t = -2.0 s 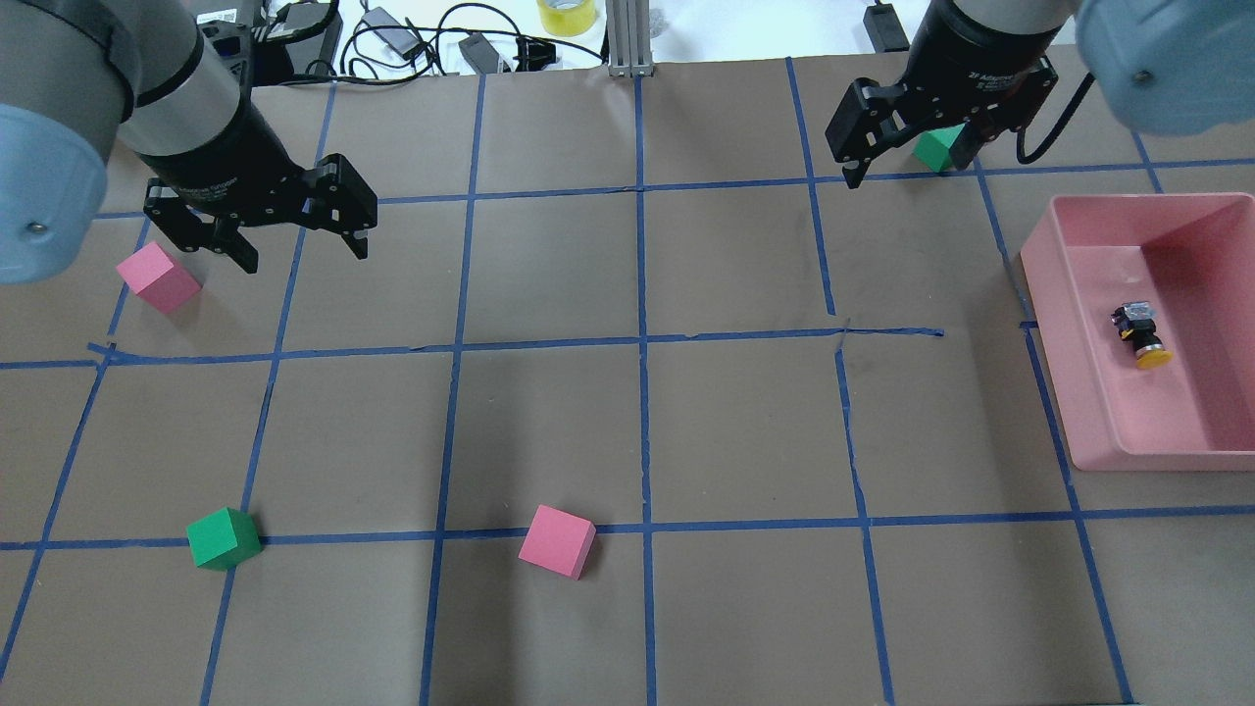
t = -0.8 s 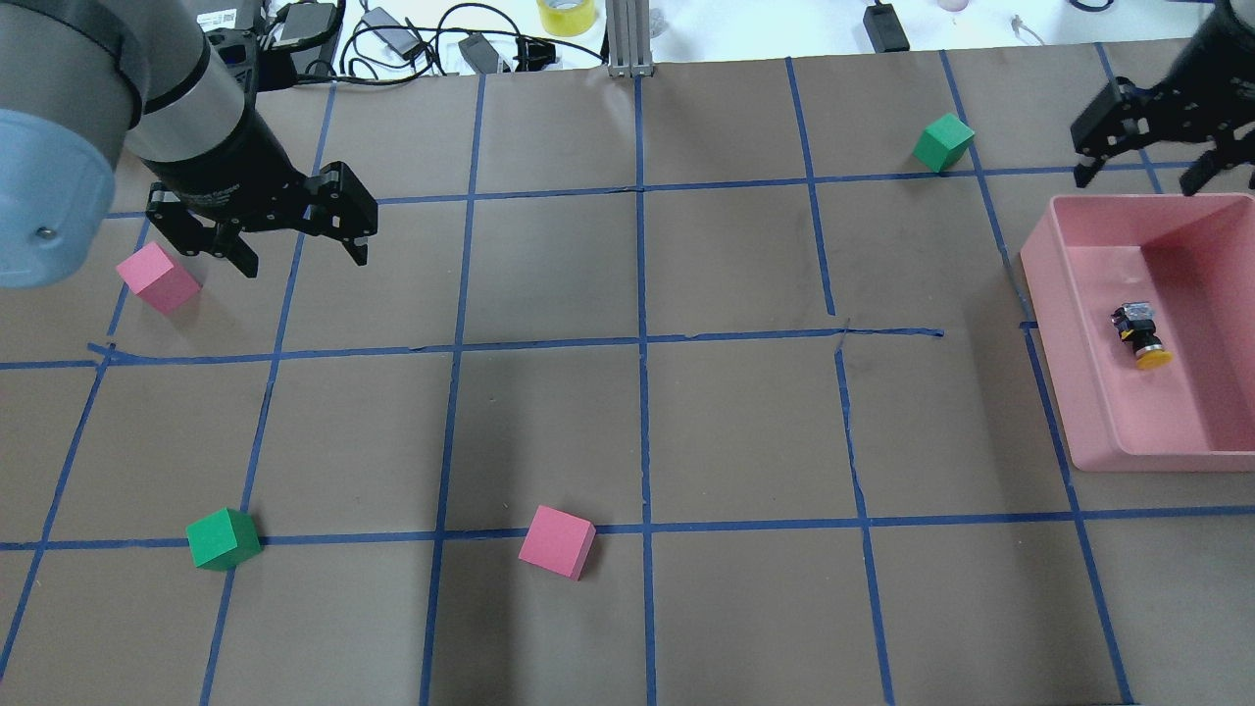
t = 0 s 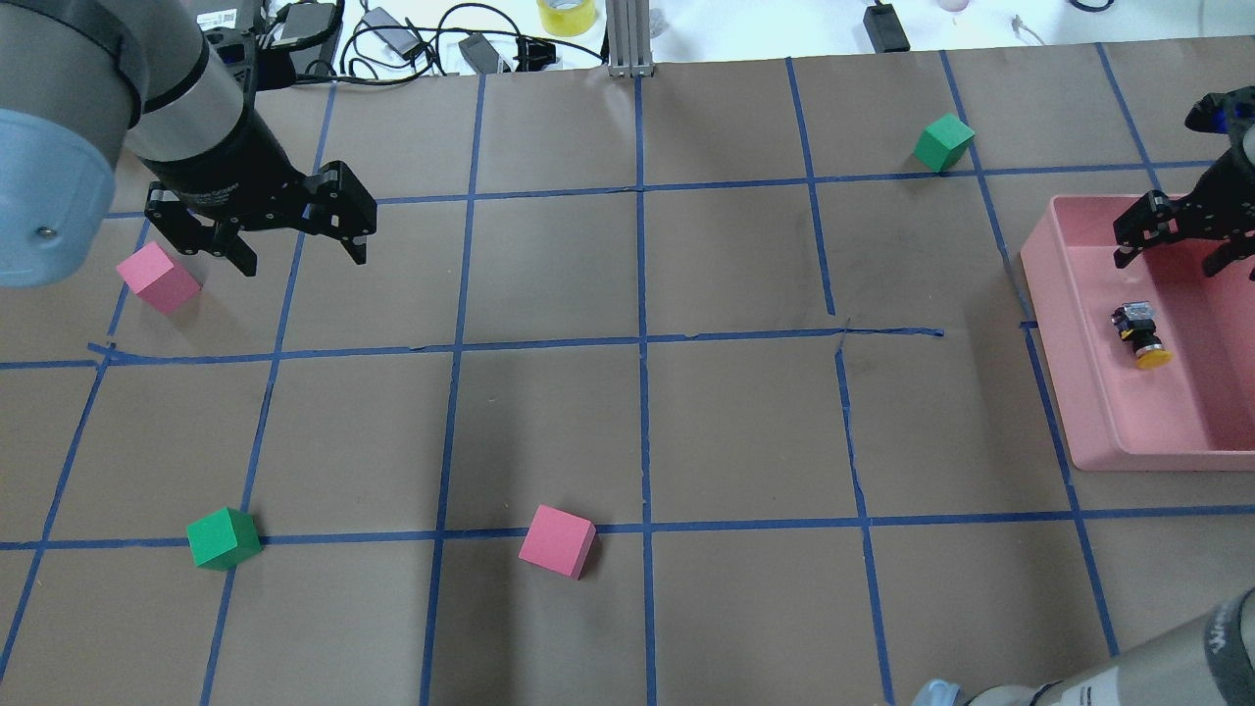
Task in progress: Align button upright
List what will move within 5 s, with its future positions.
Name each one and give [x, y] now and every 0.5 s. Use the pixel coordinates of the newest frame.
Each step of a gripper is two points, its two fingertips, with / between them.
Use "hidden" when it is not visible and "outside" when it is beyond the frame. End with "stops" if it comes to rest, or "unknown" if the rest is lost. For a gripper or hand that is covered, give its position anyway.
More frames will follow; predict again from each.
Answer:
black push button with yellow cap: [1141, 335] [1141, 335] [1141, 335] [1141, 335] [1141, 335] [1141, 335] [1141, 335] [1143, 332] [1161, 302] [1124, 234] [927, 192]
robot's right gripper: [1124, 273]/[1205, 282] [1126, 291]/[1206, 299] [1133, 299]/[1211, 306] [1130, 299]/[1207, 303] [1111, 316]/[1182, 316] [1103, 322]/[1171, 318] [1101, 324]/[1163, 319] [1116, 327]/[1146, 324] [1135, 290]/[1166, 287] [1133, 201]/[1167, 196] [904, 175]/[940, 171]

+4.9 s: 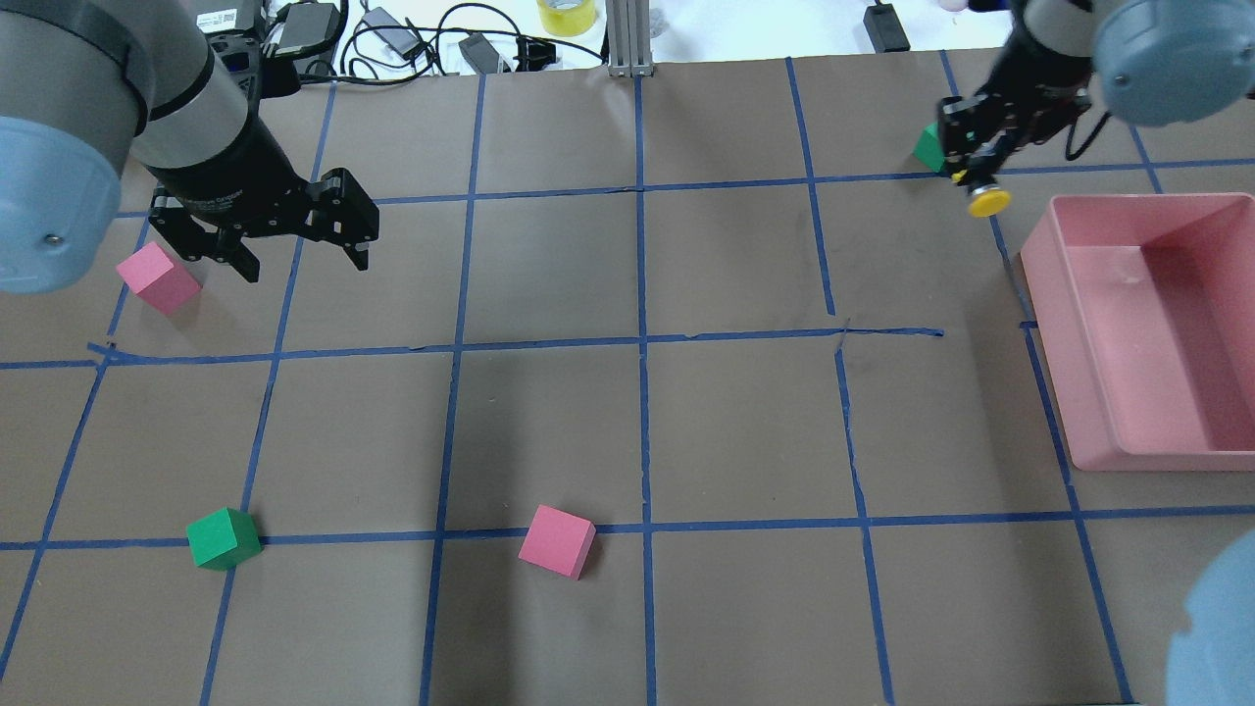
black push button with yellow cap: [980, 182] [743, 232] [651, 297] [630, 340] [624, 352] stops
robot's left gripper: [259, 273]/[360, 262] [259, 273]/[360, 261] [259, 273]/[360, 261] [259, 273]/[359, 261] [259, 275]/[360, 263] [259, 275]/[360, 263] [255, 272]/[356, 261] [265, 278]/[362, 265] [329, 278]/[413, 264] [412, 288]/[488, 277] [473, 312]/[546, 301]
robot's right gripper: [963, 170]/[998, 165] [709, 223]/[743, 222] [623, 304]/[653, 301] [610, 340]/[640, 336] [606, 346]/[635, 342] [586, 323]/[651, 315] [688, 241]/[768, 234] [844, 186]/[945, 174] [866, 171]/[972, 158] stops

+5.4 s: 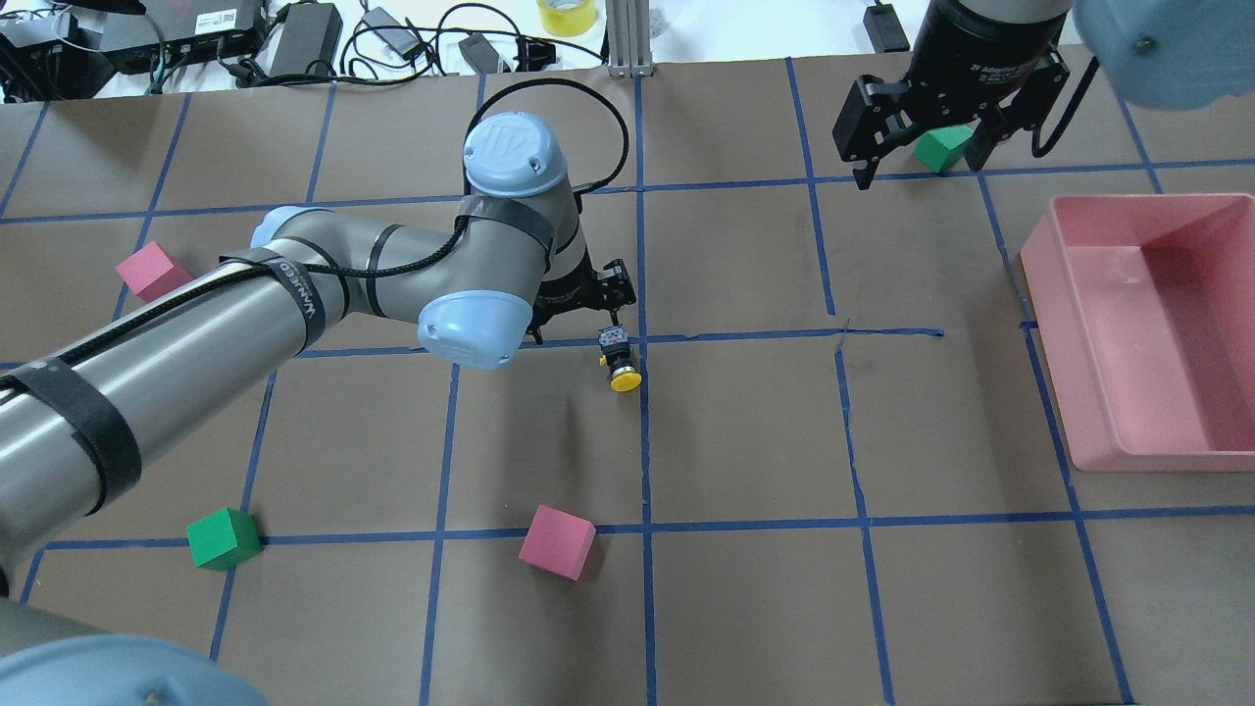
black push button with yellow cap: [620, 359] [620, 359] [622, 361] [641, 374] [651, 365] [648, 323] stops
robot's left gripper: [536, 335]/[605, 317] [577, 364]/[642, 341] [596, 382]/[648, 362] [633, 395]/[659, 383] [658, 383]/[678, 362] [653, 331]/[665, 303] [668, 340]/[674, 309] stops

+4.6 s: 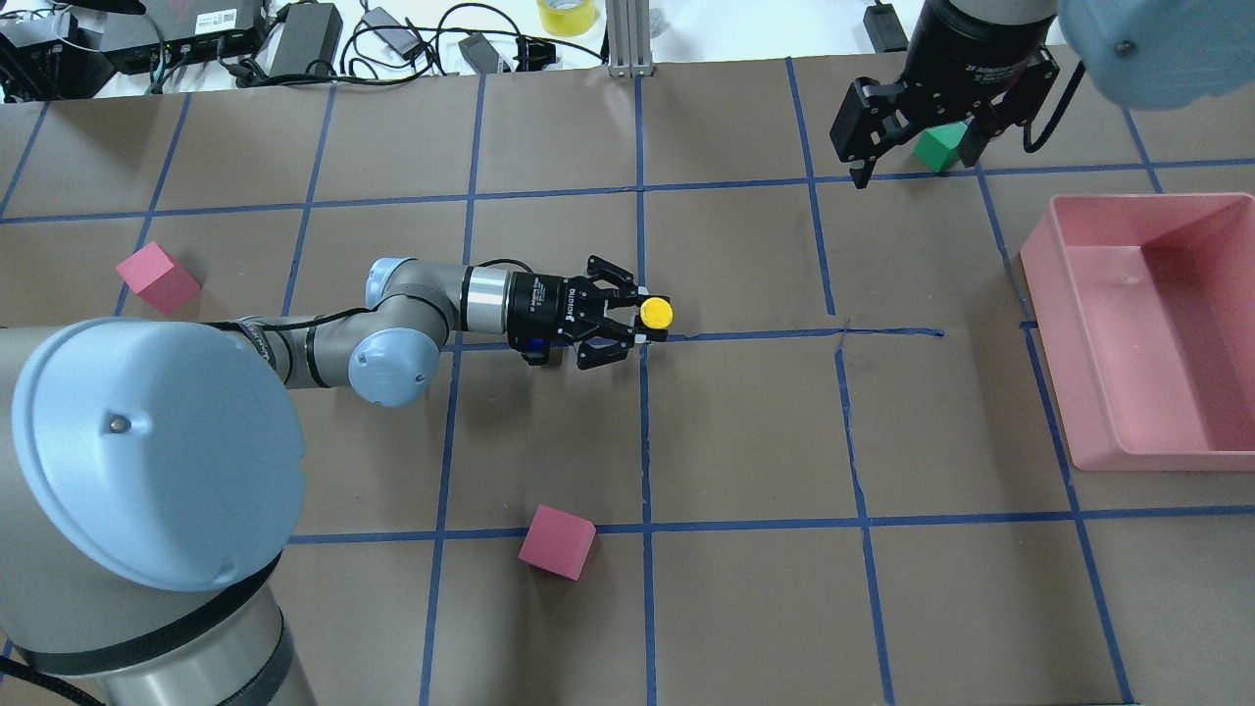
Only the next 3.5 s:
robot's left gripper: [666, 333]/[668, 306] [663, 334]/[664, 307] [661, 340]/[662, 307] [655, 334]/[657, 294] [597, 294]/[607, 235] [471, 247]/[510, 183] [291, 204]/[377, 174] [219, 187]/[323, 166]

